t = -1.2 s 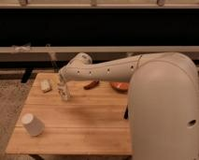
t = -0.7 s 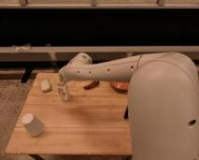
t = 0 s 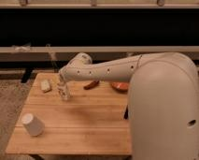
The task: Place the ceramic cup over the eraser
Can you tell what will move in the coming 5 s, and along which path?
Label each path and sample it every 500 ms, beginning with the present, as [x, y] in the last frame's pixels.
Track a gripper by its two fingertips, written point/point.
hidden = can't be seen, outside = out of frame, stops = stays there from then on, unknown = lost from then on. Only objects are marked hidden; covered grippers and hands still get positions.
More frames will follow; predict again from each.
robot's right gripper: [68, 75]/[50, 86] [68, 75]/[50, 86] [68, 75]/[50, 86] [68, 77]/[51, 88] [58, 89]/[40, 106] [41, 100]/[27, 124] [32, 105]/[22, 129] [30, 110]/[22, 135] [30, 112]/[23, 136] [30, 117]/[26, 134] [30, 124]/[29, 127]

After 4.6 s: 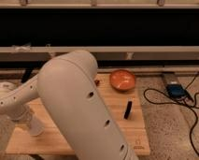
white ceramic cup: [33, 125] [34, 125] [39, 117] [54, 103] [78, 91] [99, 87] [113, 89] [122, 92] [127, 97] [129, 103] [126, 109]
robot's right gripper: [30, 119]/[27, 133] [29, 124]/[29, 126] [31, 118]/[30, 119] [53, 100]/[52, 102] [78, 85]/[77, 86] [100, 84]/[99, 85] [113, 85]/[112, 86] [122, 89]/[121, 90] [128, 93]/[127, 94] [129, 96]/[124, 101] [132, 99]/[117, 111]

